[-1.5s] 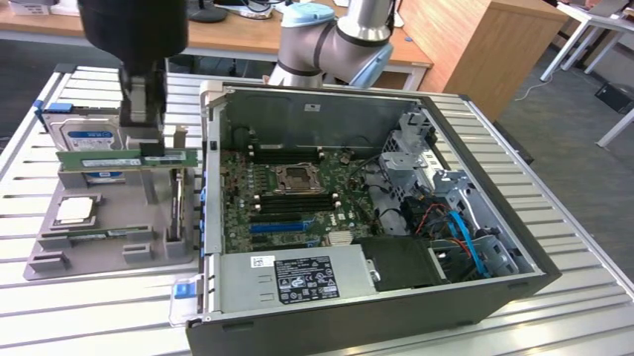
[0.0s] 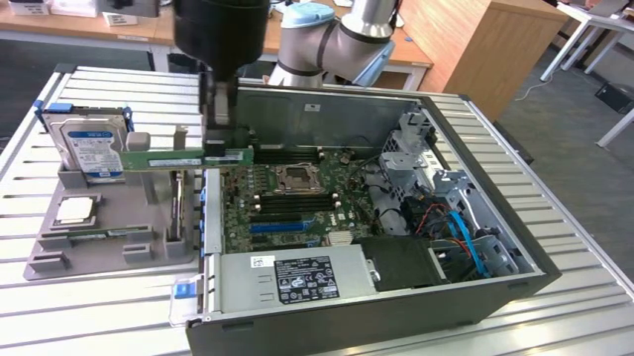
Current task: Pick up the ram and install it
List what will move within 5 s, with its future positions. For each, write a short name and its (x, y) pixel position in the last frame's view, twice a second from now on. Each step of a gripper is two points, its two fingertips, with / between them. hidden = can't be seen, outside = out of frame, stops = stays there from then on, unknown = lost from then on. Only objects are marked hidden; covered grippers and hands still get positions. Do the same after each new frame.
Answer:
green RAM stick: (187, 159) (205, 159) (224, 159) (242, 159) (260, 159) (271, 159) (279, 159) (288, 159) (297, 158) (304, 158) (307, 157)
gripper: (215, 149)/(215, 150) (235, 149)/(235, 150) (253, 150)/(253, 151) (270, 150)/(270, 151) (284, 151)/(284, 152) (299, 151)/(299, 152) (312, 152)/(312, 153) (322, 152)/(322, 153) (327, 152)/(327, 153) stops

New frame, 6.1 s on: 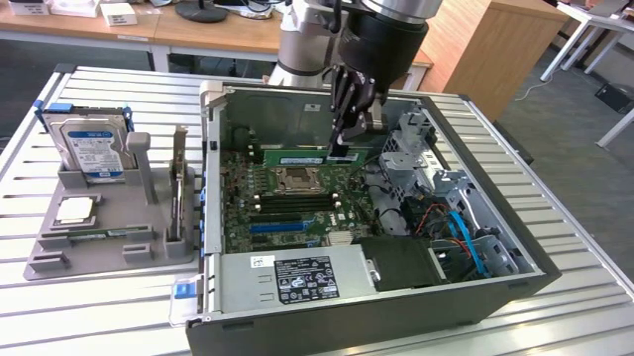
green RAM stick: (315, 156) (315, 154) (315, 153) (315, 151) (314, 147) (313, 143) (312, 138) stops
gripper: (341, 152)/(341, 154) (345, 153)/(345, 154) (345, 150)/(345, 151) (344, 144)/(344, 145) (343, 138)/(343, 139) (343, 133)/(343, 134) stops

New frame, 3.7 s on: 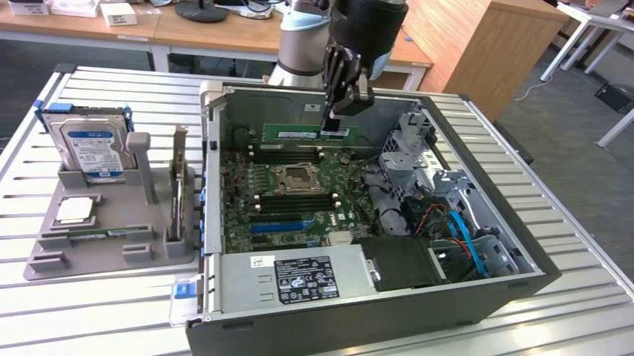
green RAM stick: (310, 133) (310, 134) (309, 135) (309, 137) (309, 139) (308, 142) (307, 144) (307, 147) (306, 150) stops
gripper: (342, 125)/(342, 126) (341, 126)/(342, 127) (341, 129)/(341, 130) (341, 130)/(341, 131) (341, 130)/(341, 131) (341, 130)/(341, 131) (340, 133)/(340, 134) (340, 138)/(340, 139) (339, 143)/(339, 144) (338, 148)/(339, 149) (339, 148)/(339, 149)

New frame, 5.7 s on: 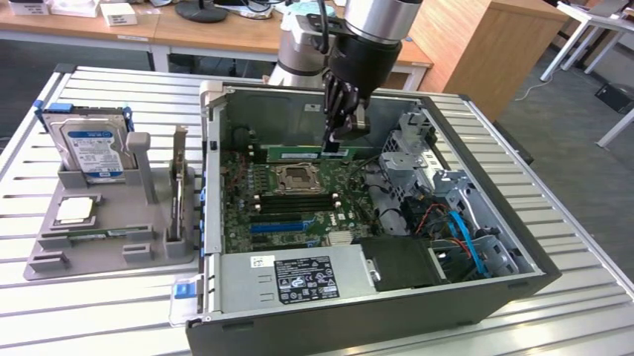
green RAM stick: (312, 154) (312, 154) (311, 154) (310, 152) (310, 152) (309, 151) (308, 154) (307, 158) (305, 162) (303, 166) (303, 170)
gripper: (345, 149)/(345, 150) (346, 149)/(346, 150) (345, 148)/(345, 149) (345, 146)/(345, 147) (344, 144)/(344, 144) (344, 144)/(344, 145) (344, 149)/(344, 150) (343, 154)/(343, 155) (343, 158)/(343, 159) (342, 163)/(342, 163) (341, 167)/(341, 168)

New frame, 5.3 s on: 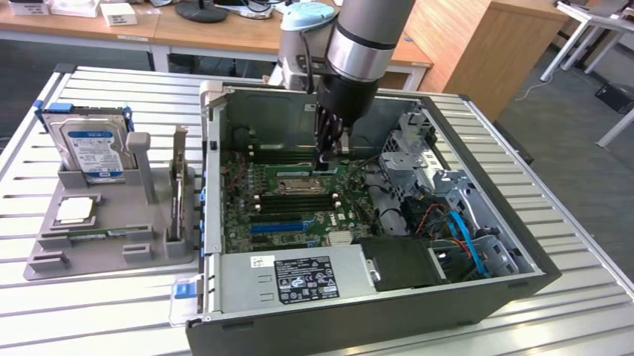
green RAM stick: (302, 172) (302, 172) (301, 173) (301, 174) (301, 177) (301, 179) (300, 182) (300, 184) stops
gripper: (341, 169)/(341, 170) (341, 170)/(341, 171) (341, 170)/(341, 171) (341, 170)/(341, 171) (340, 173)/(340, 174) (340, 176)/(340, 177) (340, 179)/(340, 180) (339, 182)/(339, 182) stops

